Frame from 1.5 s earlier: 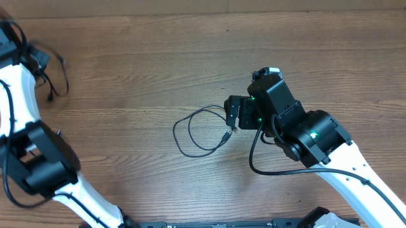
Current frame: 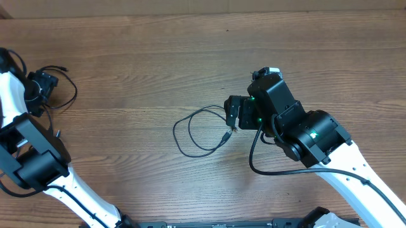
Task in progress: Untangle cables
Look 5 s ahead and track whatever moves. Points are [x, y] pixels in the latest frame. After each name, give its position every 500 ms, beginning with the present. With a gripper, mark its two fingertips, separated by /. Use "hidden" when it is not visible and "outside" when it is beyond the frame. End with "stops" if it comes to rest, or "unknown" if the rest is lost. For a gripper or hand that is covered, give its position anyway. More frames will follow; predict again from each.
long black USB cable: [52, 93] [44, 92] [36, 91] [32, 91] stops
robot's left gripper: [41, 109]/[51, 86] [40, 110]/[47, 97] [28, 89]/[29, 88] [20, 108]/[33, 81] [15, 79]/[27, 47] [73, 79]/[91, 49] [110, 86]/[136, 63] [142, 103]/[172, 88] [158, 108]/[189, 97] [164, 134]/[194, 125] [167, 137]/[194, 128]

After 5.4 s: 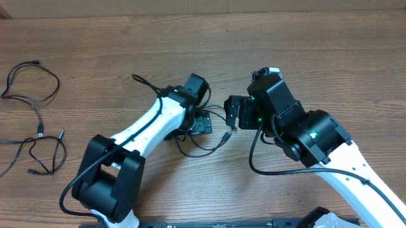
coiled black USB cable: [202, 131] [202, 131] [202, 131] [204, 131] [212, 130] [213, 130] [213, 130] [204, 118] [176, 85] [131, 63] [114, 60]
robot's left gripper: [175, 134]/[204, 129] [173, 133]/[201, 127] [173, 132]/[201, 125] [174, 137]/[201, 131] [189, 133]/[193, 132] [190, 133]/[190, 133] [190, 132]/[190, 132] [180, 123]/[180, 123] [157, 77]/[157, 77] [96, 46]/[96, 46] [82, 56]/[82, 56]

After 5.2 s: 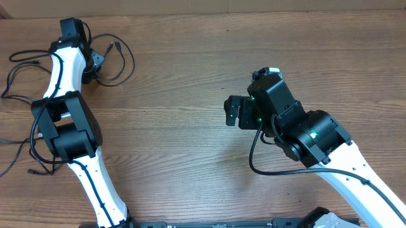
robot's left gripper: [90, 71]/[91, 71] [71, 87]/[90, 65] [47, 69]/[73, 41] [74, 96]/[105, 71] [92, 152]/[119, 128] [97, 153]/[123, 130] [98, 154]/[124, 131] [95, 159]/[125, 140] [99, 179]/[129, 163] [101, 158]/[132, 149] [106, 138]/[141, 138]

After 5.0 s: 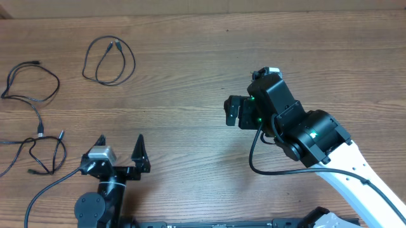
robot's left gripper: [106, 138]/[141, 138] [117, 135]/[150, 137] [118, 133]/[152, 138] [118, 133]/[152, 138] [118, 133]/[152, 138] [118, 133]/[152, 138] [114, 134]/[148, 136] stops
robot's right gripper: [228, 105]/[263, 106] [228, 104]/[263, 106] [228, 104]/[263, 106] [228, 104]/[263, 106] [228, 104]/[263, 106] [228, 104]/[263, 106] [228, 104]/[263, 106] [228, 104]/[263, 106] [228, 104]/[263, 106] [228, 104]/[263, 106] [261, 103]/[293, 112]

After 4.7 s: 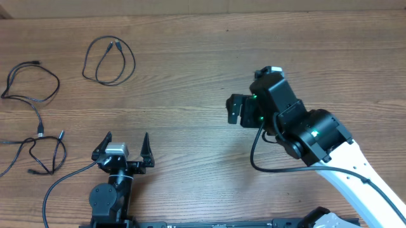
robot's right gripper: [231, 103]/[266, 105] [287, 104]/[318, 117] [325, 123]/[354, 136] [350, 128]/[374, 143] [337, 120]/[360, 134] [321, 120]/[343, 132] [294, 126]/[326, 126] [287, 129]/[321, 124] [287, 129]/[322, 124] [288, 128]/[323, 124] [290, 127]/[324, 125]

